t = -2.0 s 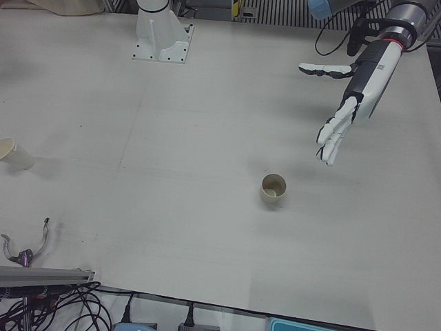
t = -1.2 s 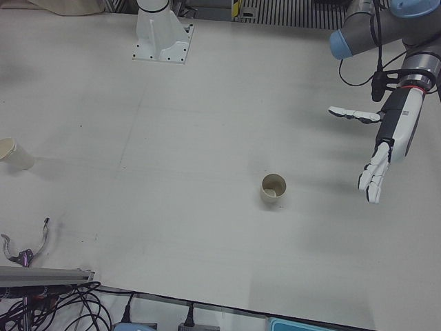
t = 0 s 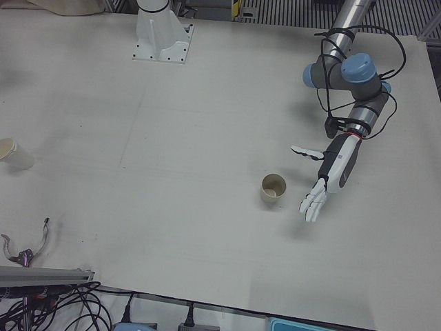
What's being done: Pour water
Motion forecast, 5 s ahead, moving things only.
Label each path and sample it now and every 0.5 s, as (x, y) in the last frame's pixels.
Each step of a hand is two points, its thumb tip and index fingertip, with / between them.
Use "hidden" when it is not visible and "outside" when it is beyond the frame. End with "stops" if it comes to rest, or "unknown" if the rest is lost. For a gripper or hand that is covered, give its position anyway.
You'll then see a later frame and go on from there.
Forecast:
beige paper cup: (273, 188) (273, 188) (273, 188) (273, 188) (273, 188) (271, 186) (267, 183) (269, 183) (270, 181) (267, 173) (256, 164)
right robot hand: (291, 148)/(300, 212) (290, 155)/(301, 219) (284, 159)/(292, 220) (277, 163)/(280, 219) (271, 166)/(269, 218) (265, 166)/(259, 210) (260, 165)/(252, 200) (259, 171)/(256, 196) (259, 176)/(260, 192) (260, 169)/(255, 185) (249, 160)/(243, 175)

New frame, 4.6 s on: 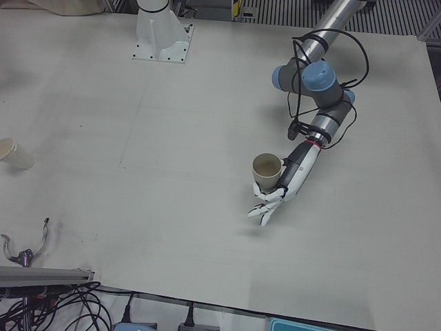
beige paper cup: (267, 171) (251, 161) (238, 152) (240, 153) (241, 154) (242, 155) stops
right robot hand: (260, 168)/(254, 183) (245, 158)/(238, 172) (232, 149)/(224, 162) (233, 150)/(226, 163) (235, 151)/(228, 164) stops

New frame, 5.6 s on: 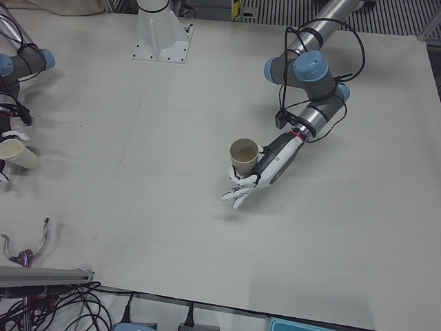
beige paper cup: (245, 157) (244, 156) (243, 156) (233, 153) (169, 135) (113, 119) (85, 106) (83, 104) (102, 116) (134, 136) (165, 157)
white paper cup: (19, 154) (16, 151) (13, 147) (10, 143) hidden hidden hidden (25, 67) hidden hidden hidden
left robot hand: (30, 140)/(8, 181) (28, 140)/(11, 173) (27, 140)/(14, 165) (26, 140)/(16, 159) outside outside (4, 100)/(1, 107) (27, 86)/(20, 96) outside outside outside
right robot hand: (238, 153)/(231, 166) (237, 153)/(230, 166) (237, 152)/(229, 165) (227, 149)/(219, 162) (166, 130)/(155, 144) (113, 114)/(99, 127) (87, 102)/(72, 116) (85, 100)/(70, 113) (103, 112)/(89, 125) (133, 131)/(120, 145) (163, 151)/(152, 166)

